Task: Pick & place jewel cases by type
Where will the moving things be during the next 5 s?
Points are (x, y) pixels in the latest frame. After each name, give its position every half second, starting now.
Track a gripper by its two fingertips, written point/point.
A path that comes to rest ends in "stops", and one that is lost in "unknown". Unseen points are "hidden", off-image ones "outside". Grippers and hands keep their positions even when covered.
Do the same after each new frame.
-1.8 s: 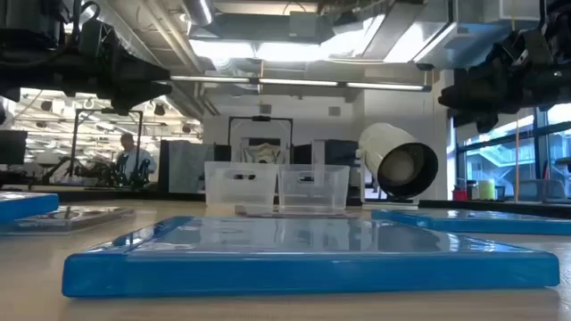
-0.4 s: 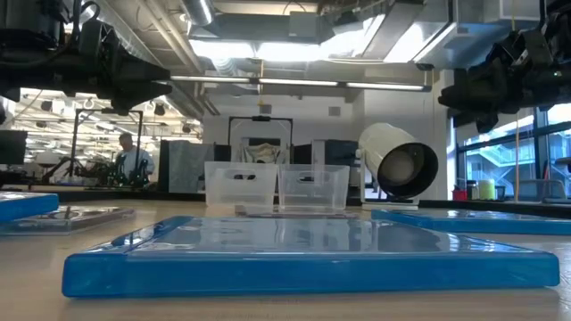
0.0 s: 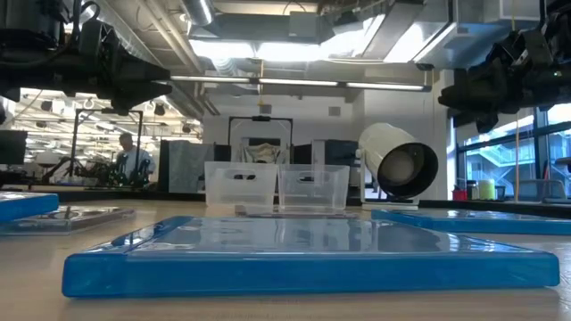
robot's left gripper: (173, 89)/(171, 76) (173, 89)/(171, 76) (173, 89)/(171, 76) (173, 89)/(171, 76) (173, 89)/(171, 76) (173, 89)/(171, 76) (173, 89)/(171, 76) (173, 88)/(171, 75) (173, 88)/(171, 75) (176, 98)/(175, 84) (210, 117)/(211, 106)
robot's right gripper: (441, 94)/(438, 101) (441, 94)/(438, 101) (441, 94)/(438, 101) (441, 94)/(438, 101) (441, 94)/(438, 101) (441, 94)/(438, 101) (441, 93)/(439, 102) (441, 94)/(438, 102) (441, 94)/(438, 102) (447, 47)/(442, 53) (408, 10)/(406, 14)

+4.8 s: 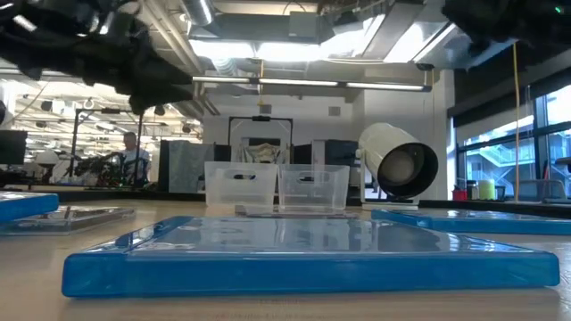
robot's left gripper: (195, 98)/(195, 85) (219, 144)/(220, 136) (216, 174)/(216, 168) (219, 178)/(220, 173) (220, 176)/(225, 173) (222, 173)/(227, 171) (229, 168)/(233, 165) (230, 170)/(233, 166) (228, 210)/(226, 217) (232, 219)/(228, 222) (234, 217)/(228, 220)
robot's right gripper: (443, 3)/(440, 9) outside (368, 30)/(363, 35) (335, 131)/(329, 133) (346, 184)/(338, 184) (356, 193)/(353, 191) (357, 201)/(354, 199) (348, 221)/(345, 215) (349, 222)/(346, 216) (353, 224)/(349, 217) (354, 225)/(350, 218)

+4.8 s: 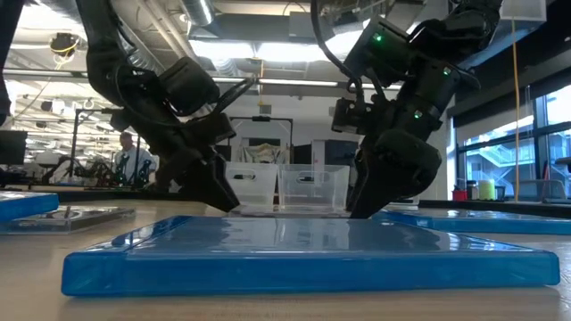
clear CD jewel case with brown cover: (291, 212) (292, 212) (292, 212) (292, 210) (292, 203) (291, 196) (294, 186) (303, 178) (306, 172) (302, 162) (280, 116)
robot's left gripper: (232, 219)/(226, 223) (229, 222)/(223, 222) (223, 228)/(217, 227) (235, 214)/(228, 217) (238, 204)/(231, 213) (247, 180)/(241, 193) (252, 163)/(249, 177) (259, 149)/(256, 164) (259, 155)/(257, 162) (254, 152)/(253, 156) (246, 119)/(246, 122)
robot's right gripper: (354, 225)/(350, 218) (354, 225)/(350, 218) (370, 234)/(362, 224) (373, 235)/(361, 224) (373, 235)/(361, 224) (369, 233)/(358, 223) (368, 233)/(357, 223) (368, 233)/(357, 223) (367, 233)/(356, 223) (367, 221)/(357, 210) (384, 181)/(382, 170)

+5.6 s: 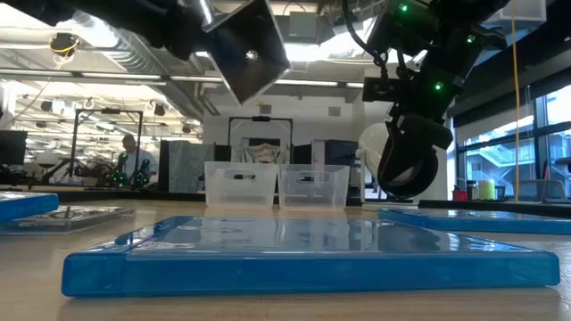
clear CD jewel case with brown cover: (247, 50) (240, 83) (232, 116) (227, 149) (228, 175) (229, 176) (229, 176) (231, 175) (232, 176) (235, 181) (238, 186)
robot's left gripper: (219, 45)/(221, 46) (214, 102)/(214, 105) (217, 126)/(214, 129) (214, 133)/(212, 136) (216, 160)/(214, 163) (218, 162)/(216, 164) (217, 161)/(215, 164) (218, 159)/(215, 161) (221, 156)/(214, 165) (214, 141)/(204, 154) (207, 82)/(215, 90)
robot's right gripper: (383, 180)/(382, 169) (380, 180)/(380, 170) (377, 179)/(378, 169) (375, 178)/(376, 168) (374, 177)/(375, 168) (374, 177)/(375, 168) (374, 177)/(375, 168) (374, 177)/(375, 168) (374, 177)/(375, 168) (374, 177)/(375, 168) (369, 175)/(371, 166)

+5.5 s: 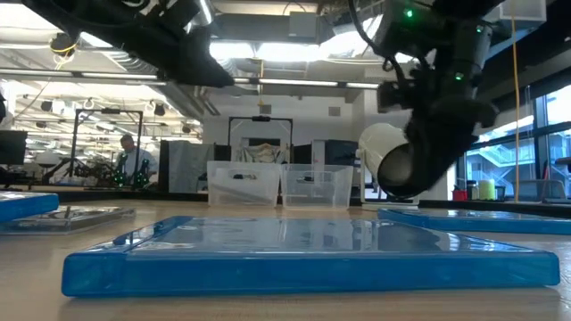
blue Blu-ray case: (478, 220) (473, 220) (448, 220) (411, 220) (374, 220) (353, 219) (341, 219) (353, 218) (350, 216) (327, 216) (321, 217)
robot's left gripper: (229, 86)/(236, 84) (245, 145)/(249, 142) (254, 162)/(255, 159) (258, 151)/(255, 149) (259, 148)/(256, 146) (259, 148)/(256, 147) (245, 203)/(239, 206) (269, 216)/(270, 221) (262, 204)/(265, 212) (263, 199)/(265, 210) (242, 192)/(229, 206)
robot's right gripper: (426, 190)/(417, 187) (423, 209)/(410, 204) (344, 194)/(346, 192) (361, 190)/(360, 184) (443, 218)/(427, 214) (327, 180)/(331, 179) (385, 194)/(379, 184) (405, 201)/(394, 188) (418, 216)/(400, 205) (396, 211)/(379, 199) (408, 213)/(397, 208)

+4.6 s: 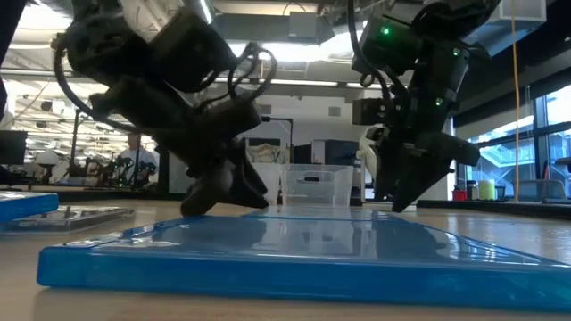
blue Blu-ray case: (322, 217) (320, 217) (320, 217) (320, 217) (320, 217) (320, 217) (321, 216) (322, 215) (331, 211) (343, 207) (350, 206)
robot's left gripper: (262, 196)/(261, 209) (243, 196)/(230, 209) (244, 198)/(229, 211) (259, 194)/(246, 206) (272, 201)/(259, 214) (276, 196)/(264, 209) (277, 194)/(265, 208) (279, 189)/(268, 203) (284, 176)/(275, 189) (289, 169)/(281, 180) (291, 166)/(283, 177)
robot's right gripper: (395, 210)/(379, 198) (406, 212)/(394, 208) (399, 231)/(389, 225) (388, 226)/(378, 220) (386, 225)/(376, 219) (385, 224)/(376, 219) (382, 223)/(373, 217) (384, 224)/(375, 218) (392, 228)/(382, 221) (395, 230)/(383, 222) (397, 231)/(381, 221)

